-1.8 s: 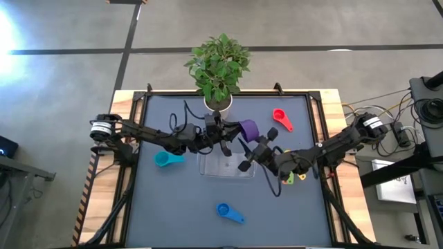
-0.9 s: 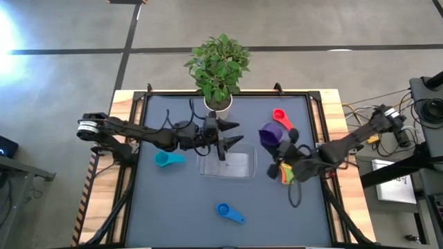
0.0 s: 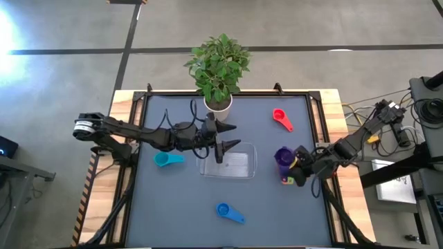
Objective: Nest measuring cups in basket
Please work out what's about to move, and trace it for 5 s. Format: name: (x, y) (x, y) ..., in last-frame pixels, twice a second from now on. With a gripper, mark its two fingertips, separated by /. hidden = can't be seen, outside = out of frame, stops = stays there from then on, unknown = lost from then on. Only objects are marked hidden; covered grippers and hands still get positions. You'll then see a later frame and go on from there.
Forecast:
robot's left gripper: (237, 127)/(240, 140) (236, 129)/(240, 141) (236, 129)/(240, 141) (232, 129)/(236, 141) (231, 129)/(234, 141) (231, 129)/(234, 141) (223, 124)/(227, 136) stops
robot's right gripper: (284, 174)/(284, 174) (288, 173)/(288, 173) (289, 175)/(291, 174) (294, 171)/(298, 167) (287, 156)/(289, 154) (289, 155)/(289, 155) (289, 151)/(289, 151) (286, 151)/(286, 151) (278, 155)/(278, 155) (271, 154)/(271, 154) (264, 153)/(264, 153)

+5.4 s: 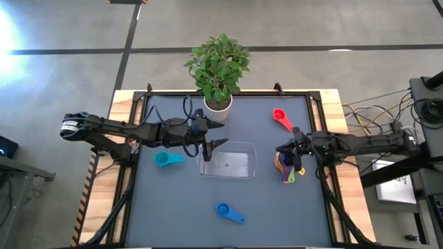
purple measuring cup: (286, 165) (288, 163) (287, 165) (286, 166) (285, 167) (285, 167) (286, 166) (285, 161) (280, 165) (269, 188) (272, 192)
robot's left gripper: (224, 126)/(228, 138) (224, 124)/(228, 137) (224, 124)/(228, 137) (224, 124)/(228, 137) (223, 125)/(227, 138) (225, 127)/(228, 140) (227, 131)/(230, 144) (227, 131)/(230, 144) (223, 127)/(226, 141) (218, 127)/(221, 140) (202, 124)/(205, 137)
robot's right gripper: (276, 149)/(276, 149) (277, 152)/(277, 152) (275, 155)/(275, 155) (272, 153)/(272, 153) (280, 161)/(280, 161) (288, 179)/(288, 175) (294, 174)/(295, 165) (293, 164)/(293, 163) (279, 174)/(279, 174) (275, 194)/(275, 194) (277, 199)/(277, 193)

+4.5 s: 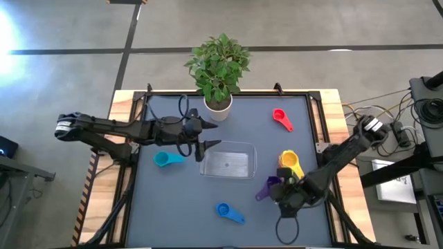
robot's left gripper: (218, 127)/(221, 140) (202, 124)/(205, 137) (208, 127)/(211, 139) stops
robot's right gripper: (275, 194)/(275, 194) (277, 199)/(277, 193) (294, 179)/(298, 172) (297, 177)/(305, 169) (299, 172)/(305, 167) (299, 166)/(299, 166) (301, 171)/(305, 167) (299, 170)/(308, 160) (299, 169)/(307, 160) (297, 170)/(305, 161) (299, 169)/(303, 163)

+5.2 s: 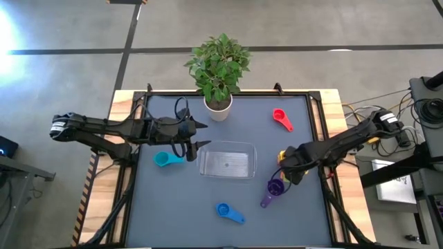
purple measuring cup: (273, 192) (273, 192) (274, 195) (274, 197) (272, 200) (271, 203) (277, 189) (283, 175) (288, 164) stops
yellow measuring cup: (293, 162) (289, 162) (278, 171) (268, 178) stops
robot's right gripper: (299, 169)/(302, 164) (296, 167)/(299, 163) (295, 173)/(298, 170) (295, 190)/(297, 186) (283, 195)/(288, 191) (281, 196)/(284, 194) (285, 190)/(285, 190) (295, 152)/(295, 152) (289, 151)/(289, 151) (289, 150)/(290, 148) (273, 161)/(275, 155)

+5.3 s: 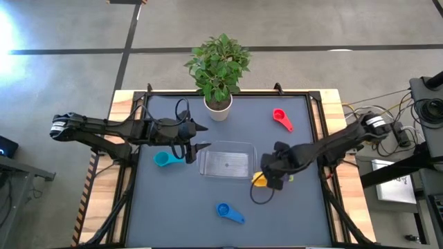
yellow measuring cup: (267, 180) (267, 180) (267, 182) (266, 183) (266, 184) (266, 184) (266, 183) (271, 171) (283, 163) (290, 160) (289, 160)
robot's right gripper: (269, 170)/(271, 164) (264, 175)/(265, 169) (264, 181)/(264, 174) (266, 174)/(266, 174) (264, 181)/(265, 178) (263, 180)/(264, 173) (265, 176)/(265, 176) (270, 167)/(270, 167) (295, 155)/(295, 155) (294, 156)/(294, 156) (292, 154)/(299, 151)

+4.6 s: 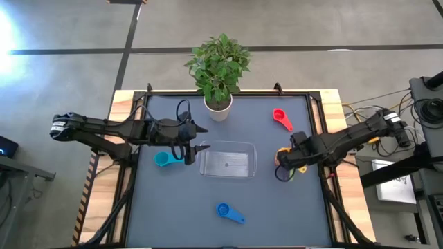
robot's left gripper: (208, 132)/(210, 145) (206, 133)/(207, 146) (199, 134)/(201, 146) (202, 132)/(204, 145) (202, 132)/(204, 145) (201, 133)/(204, 145) (185, 138)/(188, 149) (167, 150)/(171, 161) (162, 155)/(167, 164) (158, 156)/(164, 165) (167, 155)/(167, 156)
robot's right gripper: (295, 155)/(295, 154) (290, 152)/(297, 148) (280, 149)/(281, 148) (284, 153)/(284, 153) (283, 159)/(283, 159) (280, 153)/(280, 153) (278, 155)/(278, 155) (276, 147)/(276, 147) (276, 148)/(278, 146) (273, 152)/(278, 145) (274, 148)/(278, 142)

